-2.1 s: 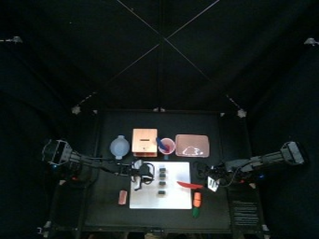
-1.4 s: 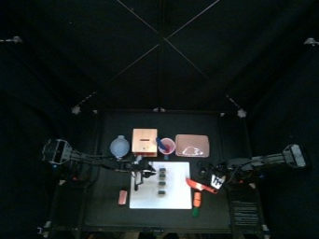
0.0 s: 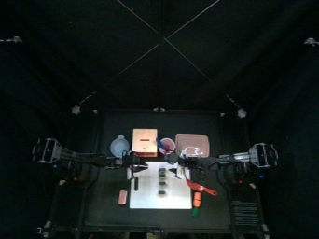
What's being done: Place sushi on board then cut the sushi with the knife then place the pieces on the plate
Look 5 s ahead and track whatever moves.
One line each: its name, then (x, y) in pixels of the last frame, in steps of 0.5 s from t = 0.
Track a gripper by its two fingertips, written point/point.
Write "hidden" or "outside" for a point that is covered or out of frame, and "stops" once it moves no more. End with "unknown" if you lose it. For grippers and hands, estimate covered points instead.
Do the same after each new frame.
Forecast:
green sushi roll piece: (162, 171) (162, 171) (162, 171) (163, 170) (167, 168) (179, 158) (182, 148) stops
robot's right gripper: (171, 172)/(174, 162) (166, 172)/(168, 162) (164, 174)/(166, 164) (164, 175)/(166, 166) (168, 172)/(169, 166) (180, 158)/(183, 153) (184, 149)/(187, 145) (184, 151)/(190, 144) (176, 160)/(181, 151) (167, 177)/(169, 167) (163, 181)/(165, 170)

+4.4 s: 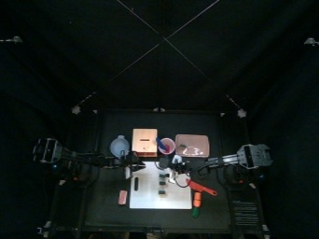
green sushi roll piece: (162, 177) (166, 173) (169, 169) (172, 166) (179, 158) (185, 151) (188, 148) (189, 147) (189, 147) (189, 147) hidden
green sushi roll piece: (162, 184) (162, 184) (162, 184) (162, 184) (162, 184) (162, 184) (162, 184) (162, 184) (162, 184) (162, 184) (171, 172)
robot's right gripper: (168, 176)/(170, 166) (163, 180)/(165, 170) (163, 180)/(165, 172) (173, 169)/(176, 162) (188, 150)/(193, 145) (190, 150)/(195, 145) (188, 149)/(194, 142) (174, 172)/(176, 162) (166, 185)/(167, 175) (164, 190)/(165, 179) (165, 188)/(165, 180)

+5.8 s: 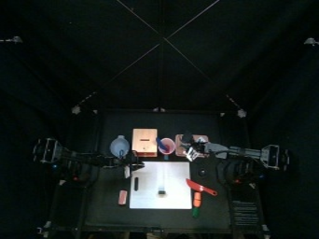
green sushi roll piece: (186, 153) (189, 151) (192, 149) (193, 148) (193, 148) (193, 148) (193, 148) (193, 148) hidden (193, 148) (193, 148)
green sushi roll piece: (161, 193) (161, 193) (161, 193) (161, 193) (161, 193) (161, 193) (161, 193) (168, 183) (189, 150) (196, 145) (196, 145)
robot's right gripper: (188, 154)/(192, 149) (196, 149)/(201, 144) (196, 147)/(203, 142) (180, 161)/(184, 152) (167, 190)/(168, 179) (163, 196)/(164, 185) (163, 199)/(164, 189) (169, 186)/(170, 179) (190, 153)/(194, 147) (200, 145)/(205, 141) (200, 146)/(207, 141)

